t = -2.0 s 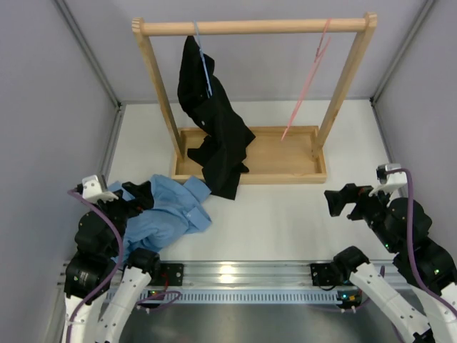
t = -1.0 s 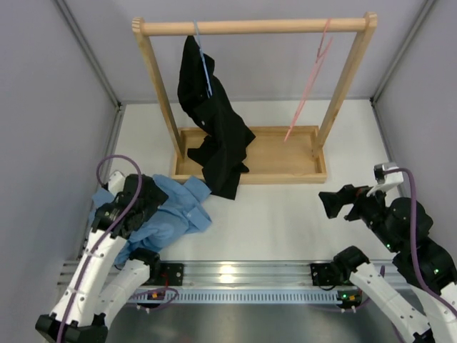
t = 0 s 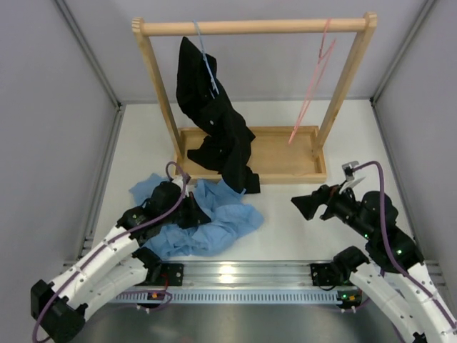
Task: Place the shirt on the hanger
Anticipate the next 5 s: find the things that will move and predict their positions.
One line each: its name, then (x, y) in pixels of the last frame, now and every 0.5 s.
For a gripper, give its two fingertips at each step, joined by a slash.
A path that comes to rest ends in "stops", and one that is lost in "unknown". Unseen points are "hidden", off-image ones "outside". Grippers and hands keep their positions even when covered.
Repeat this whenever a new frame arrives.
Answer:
light blue shirt: (195, 218) (206, 228) (206, 228) (206, 228) (204, 227) (201, 225) (203, 225) (204, 227) (205, 230) (202, 228) (199, 225)
robot's left gripper: (210, 220)/(210, 220) (219, 239)/(219, 239) (217, 244)/(217, 244) (218, 243)/(218, 243) (214, 232)/(214, 232) (210, 231)/(211, 231) (200, 222)/(221, 221) (215, 194)/(240, 199) (218, 195)/(237, 203) (233, 196)/(233, 196) (223, 198)/(223, 198)
robot's right gripper: (293, 198)/(312, 192) (257, 227)/(273, 223) (249, 222)/(268, 219) (236, 211)/(257, 205) (231, 215)/(248, 211) (235, 210)/(236, 210) (241, 205)/(242, 205) (247, 221)/(248, 220) (249, 225)/(250, 224) (248, 230)/(256, 222) (258, 230)/(269, 216)

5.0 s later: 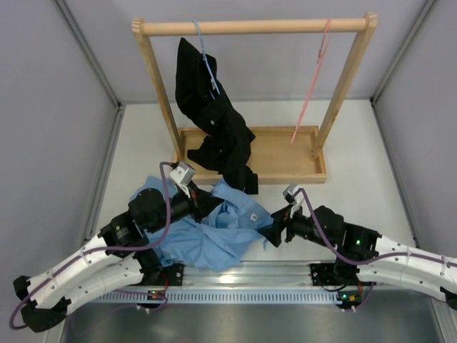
light blue shirt: (199, 225) (200, 227) (206, 230) (211, 227) (219, 225) (223, 230) (231, 233) (240, 224) (259, 215) (272, 225) (279, 228)
robot's left gripper: (223, 198)/(223, 198) (219, 205)/(219, 205) (220, 216)/(220, 216) (208, 191)/(223, 210) (216, 158)/(237, 177) (256, 169)/(263, 199) (274, 186)/(270, 212) (264, 180)/(264, 180) (285, 153)/(285, 153) (273, 166)/(273, 166) (270, 179)/(289, 191)
robot's right gripper: (258, 229)/(270, 215) (257, 229)/(271, 211) (252, 236)/(255, 225) (262, 219)/(262, 218) (278, 215)/(278, 214) (283, 227)/(283, 227) (288, 233)/(288, 232) (305, 201)/(305, 200) (333, 133)/(334, 132) (316, 188)/(317, 188) (340, 175)/(341, 175)

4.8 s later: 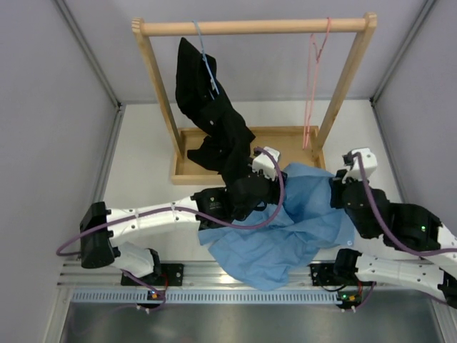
pink wire hanger: (313, 84) (315, 84) (316, 84) (316, 84) (317, 84) (316, 84) (317, 83) (316, 81) (317, 77) (322, 73) (332, 83)
robot's left gripper: (266, 174)/(285, 182) (267, 169)/(283, 188) (274, 187)/(277, 200) (272, 182)/(272, 182) (267, 182)/(267, 182) stops
robot's right gripper: (331, 179)/(332, 179) (337, 179)/(338, 179) (333, 183)/(333, 183) (328, 184)/(328, 184) (313, 189)/(328, 182) (326, 125)/(363, 117) (310, 112)/(325, 108) (312, 110)/(313, 110) (323, 99)/(324, 99) (326, 97)/(327, 97) (331, 95)/(332, 95)

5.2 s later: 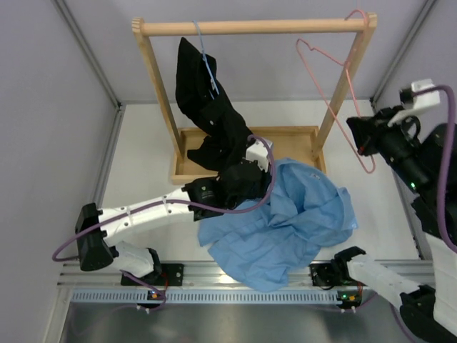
light blue shirt: (278, 225) (277, 218) (278, 215) (277, 219) (279, 210) (275, 214) (270, 212) (273, 203) (277, 196) (280, 196) (276, 211)
pink wire hanger: (338, 91) (345, 170) (342, 199) (323, 192) (323, 188) (310, 193) (306, 186) (316, 176) (327, 171) (330, 173) (318, 189)
robot's left gripper: (270, 177)/(270, 177) (271, 153)/(271, 154) (277, 147)/(277, 147) (317, 204)/(317, 204) (315, 179)/(316, 179) (311, 200)/(311, 200) (309, 200)/(309, 200) (304, 184)/(305, 185) (302, 166)/(321, 201) (291, 140)/(296, 183) (310, 143)/(308, 176)
robot's right gripper: (349, 117)/(350, 117) (361, 198)/(362, 197) (357, 220)/(358, 219) (338, 206)/(339, 206) (354, 215)/(355, 214) (325, 213)/(326, 212) (317, 206)/(318, 206) (333, 199)/(333, 199) (338, 197)/(338, 196) (343, 202)/(344, 201) (335, 214)/(335, 213)

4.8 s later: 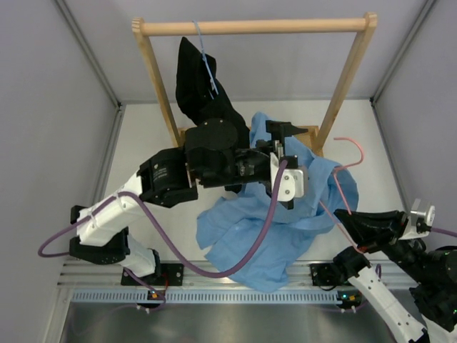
light blue shirt: (277, 205) (273, 219) (270, 232) (269, 237) (268, 239) (268, 239) (263, 239) (239, 224) (234, 222) (235, 222) (250, 226)
pink wire hanger: (321, 182) (313, 199) (310, 220) (308, 227) (307, 228) (306, 231) (306, 224) (260, 175) (252, 167) (254, 169) (255, 183)
robot's left gripper: (306, 131)/(307, 176) (306, 166)/(302, 189) (304, 197)/(298, 213) (303, 197)/(289, 234) (296, 195)/(284, 230) (285, 220)/(284, 222) (280, 216)/(280, 216) (232, 178)/(232, 178) (226, 178)/(227, 178) (231, 180)/(231, 181) (227, 191)/(227, 191)
robot's right gripper: (337, 209)/(337, 209) (333, 221)/(333, 221) (335, 237)/(336, 236) (336, 243)/(336, 242) (333, 244)/(333, 243) (331, 248)/(331, 246) (329, 257)/(338, 224) (330, 209)/(350, 194) (292, 195)/(302, 184) (291, 181)/(291, 181) (326, 163)/(327, 163)

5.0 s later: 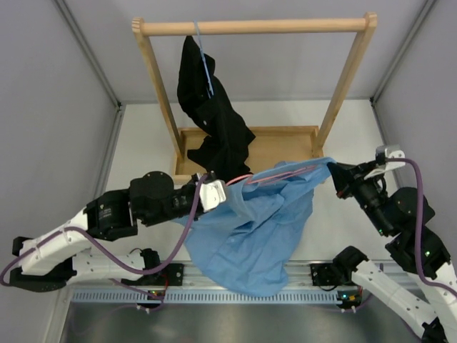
light blue shirt: (251, 227) (259, 218) (273, 210) (277, 188) (273, 211) (273, 227) (277, 229) (281, 225) (288, 220) (291, 222) (282, 221)
pink wire hanger: (255, 184) (266, 167) (291, 152) (268, 133) (277, 183) (288, 217) (297, 219) (310, 207) (323, 201) (324, 203) (320, 202)
robot's left gripper: (227, 192)/(227, 192) (242, 177)/(242, 177) (271, 166)/(272, 166) (252, 145)/(252, 146) (254, 198)/(254, 198) (270, 220)/(270, 221) (274, 219)/(274, 220) (232, 161)/(246, 194) (209, 180)/(230, 201) (234, 179)/(235, 180) (202, 173)/(202, 173)
robot's right gripper: (329, 162)/(330, 162) (321, 162)/(321, 161) (292, 189)/(292, 189) (308, 192)/(320, 179) (311, 199)/(324, 177) (303, 218)/(304, 190) (291, 198)/(291, 197) (309, 178)/(310, 177) (339, 159)/(340, 158) (328, 169)/(329, 168) (335, 168)/(335, 167)

